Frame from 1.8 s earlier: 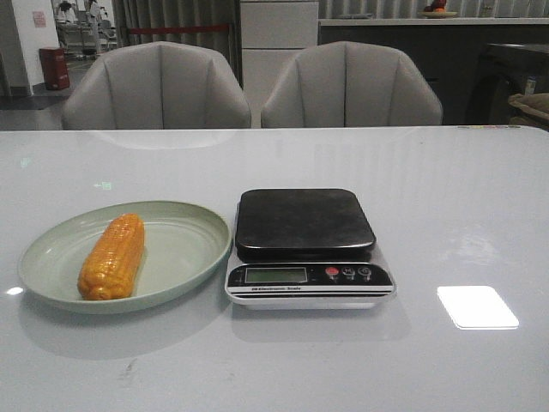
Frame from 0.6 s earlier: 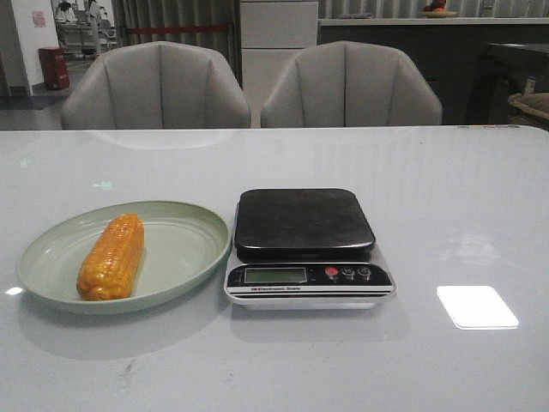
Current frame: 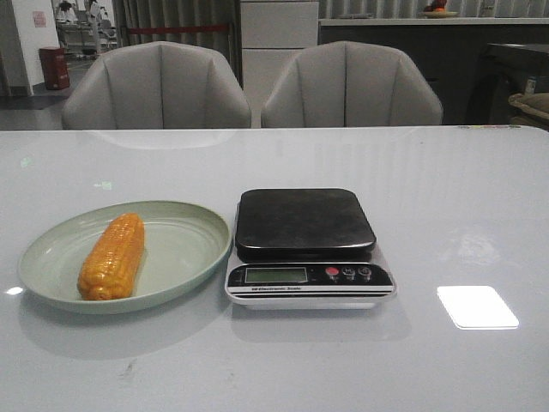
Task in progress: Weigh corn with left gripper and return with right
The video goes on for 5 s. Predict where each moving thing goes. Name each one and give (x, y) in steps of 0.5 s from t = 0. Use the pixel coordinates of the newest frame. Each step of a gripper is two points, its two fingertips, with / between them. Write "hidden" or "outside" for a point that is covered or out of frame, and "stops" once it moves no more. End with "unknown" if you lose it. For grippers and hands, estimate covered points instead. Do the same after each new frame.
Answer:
orange corn cob: (112, 257) (112, 257) (112, 257) (112, 257) (112, 257) (117, 253) (193, 165) (246, 186) (295, 207) stops
robot's left gripper: outside outside outside (34, 160)/(98, 158) (86, 237)/(145, 237) (107, 294)/(145, 294) (194, 192)/(222, 191) (277, 216)/(306, 215) (287, 233)/(332, 231) (267, 163)/(323, 162) (167, 54)/(228, 48)

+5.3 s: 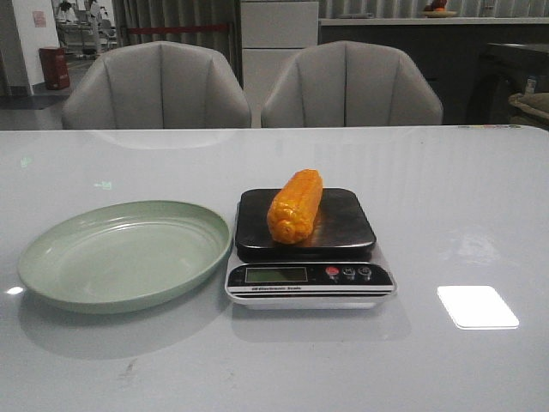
orange corn cob: (295, 207) (295, 207) (295, 207) (295, 207) (295, 207) (295, 207) (295, 207) (295, 207) (295, 207) (295, 207) (279, 197)
robot's right gripper: outside outside outside outside outside outside outside (539, 72)/outside (305, 111)/(374, 127) (255, 166)/(319, 176) (264, 228)/(323, 234)

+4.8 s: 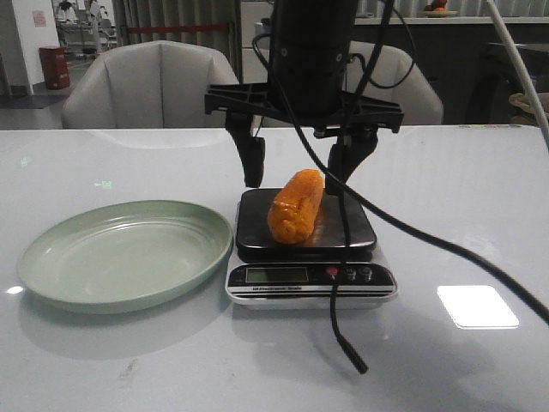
orange corn cob: (295, 207) (260, 186) (201, 191) (139, 232) (128, 257) stops
robot's right gripper: (259, 198)/(322, 206) (268, 231)/(314, 236) (135, 185)/(186, 193) (103, 262)/(156, 268) (85, 262)/(158, 269) (131, 102)/(208, 105) (253, 32)/(332, 36) (490, 30)/outside outside outside outside

